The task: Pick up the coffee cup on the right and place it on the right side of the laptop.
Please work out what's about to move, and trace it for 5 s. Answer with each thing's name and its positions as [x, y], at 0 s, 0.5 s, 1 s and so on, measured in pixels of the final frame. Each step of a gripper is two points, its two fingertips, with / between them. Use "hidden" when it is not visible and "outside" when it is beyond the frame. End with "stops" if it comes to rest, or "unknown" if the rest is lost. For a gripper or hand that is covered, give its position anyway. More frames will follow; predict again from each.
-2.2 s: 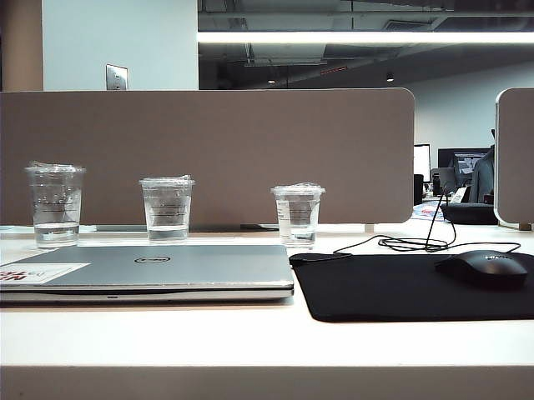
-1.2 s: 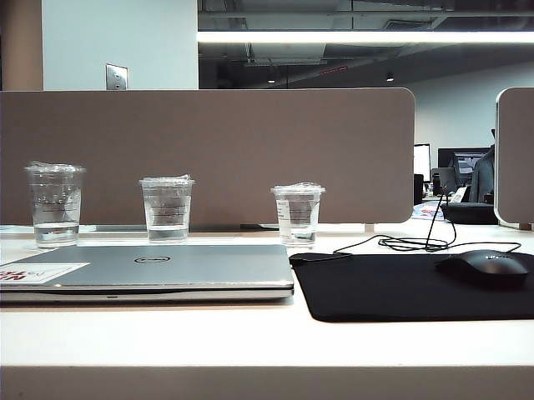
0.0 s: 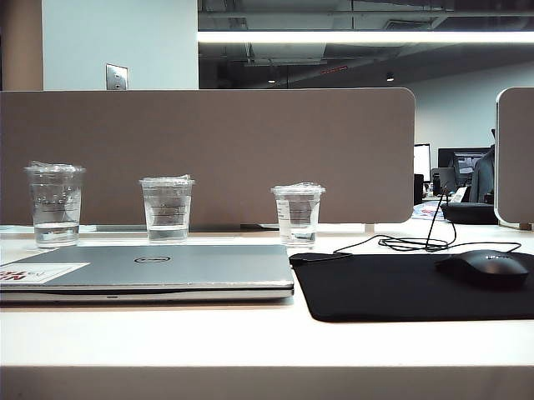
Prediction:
robot's left gripper: outside [12, 17]/[12, 17] [30, 21]/[30, 21] stops
robot's right gripper: outside [489, 54]/[490, 54] [409, 128]/[411, 129] [339, 163]/[380, 172] [317, 179]/[352, 185] [300, 204]/[333, 206] [290, 221]/[322, 222] [282, 221]/[313, 221] [276, 220]/[308, 220] [278, 220]/[302, 220] [279, 220]/[301, 220]

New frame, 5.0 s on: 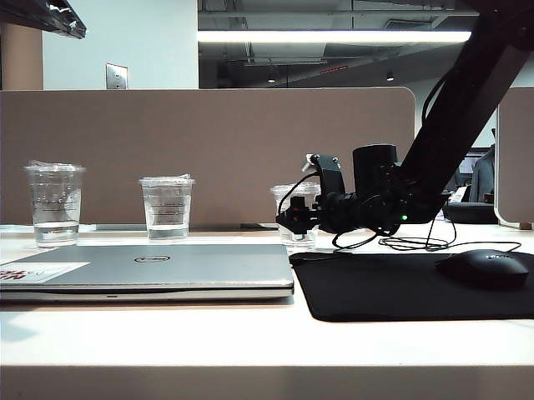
clear plastic cup with white label: [298, 216] [303, 183] [309, 146] [320, 121] [333, 126] [352, 157] [356, 194] [354, 213] [358, 222] [359, 226] [363, 228]
robot's right gripper: [279, 220]/[301, 220] [285, 216]/[304, 216] [293, 151]/[312, 154] [306, 120]/[325, 124] [315, 121]/[334, 125] [335, 164]/[357, 169] [332, 200]/[355, 204] [329, 217]/[353, 223] [331, 230]/[355, 234] [322, 249]/[367, 256] [328, 234]/[372, 244]

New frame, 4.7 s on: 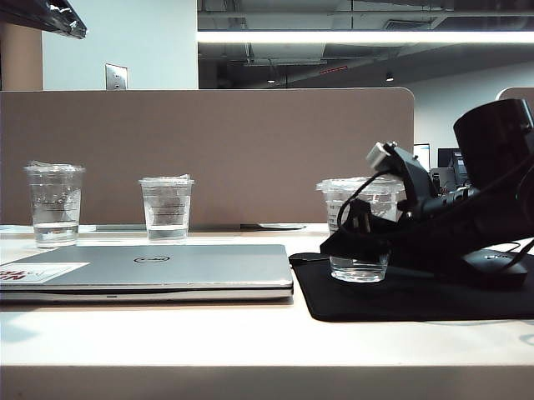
clear plastic cup with white label: [360, 227] [366, 229] [369, 231] [374, 227] stops
robot's right gripper: [324, 251]/[367, 258] [334, 234]/[379, 246] [339, 237]/[383, 240] [347, 223]/[388, 222] [354, 248]/[396, 246] [373, 266]/[417, 262] [392, 230]/[439, 227] [462, 170]/[463, 170] [522, 70]/[523, 70] outside outside

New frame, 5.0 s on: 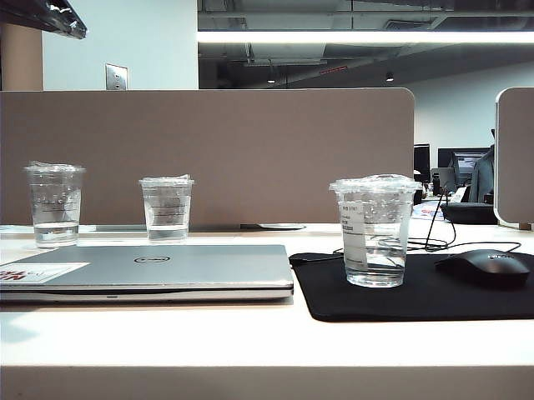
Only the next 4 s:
robot's left gripper: [31, 20]/[31, 20] [31, 20]/[31, 20] [31, 20]/[31, 20] [31, 20]/[31, 20] [31, 20]/[31, 20] [30, 21]/[30, 21] outside outside outside

